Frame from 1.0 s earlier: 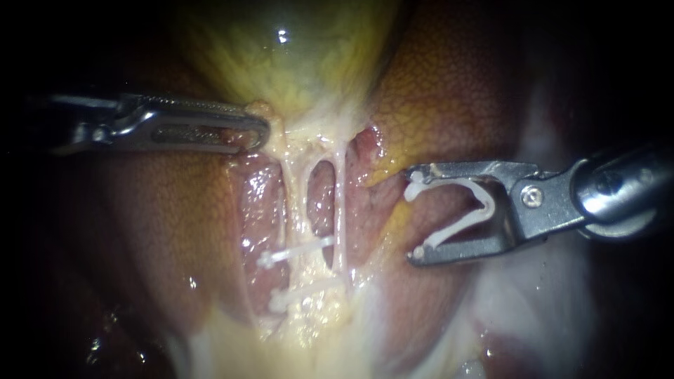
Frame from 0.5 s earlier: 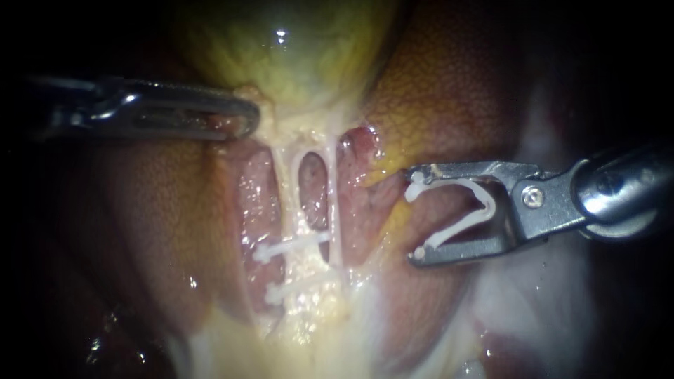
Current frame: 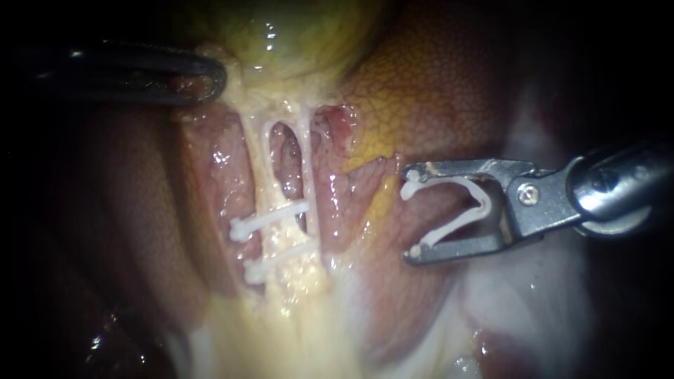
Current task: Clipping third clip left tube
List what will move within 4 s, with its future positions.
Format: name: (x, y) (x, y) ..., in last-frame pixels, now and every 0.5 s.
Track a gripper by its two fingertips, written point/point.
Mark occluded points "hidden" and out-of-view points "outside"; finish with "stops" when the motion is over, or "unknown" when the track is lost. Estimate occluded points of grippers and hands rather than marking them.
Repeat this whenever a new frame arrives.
white surgical clip: (447, 212) (394, 201) (364, 200) (334, 198) (305, 196) (275, 191) (262, 178) (258, 173) (256, 171)
left gripper: (224, 74)/(220, 89) (225, 77)/(221, 93) (228, 78)/(224, 94) (231, 79)/(226, 96) (233, 80)/(229, 97) stops
right gripper: (402, 171)/(404, 258) (351, 165)/(354, 249) (327, 168)/(325, 245) (303, 170)/(296, 241) (276, 171)/(268, 237) (235, 166)/(243, 230) (215, 159)/(227, 211) (207, 168)/(215, 198) (203, 172)/(206, 191)

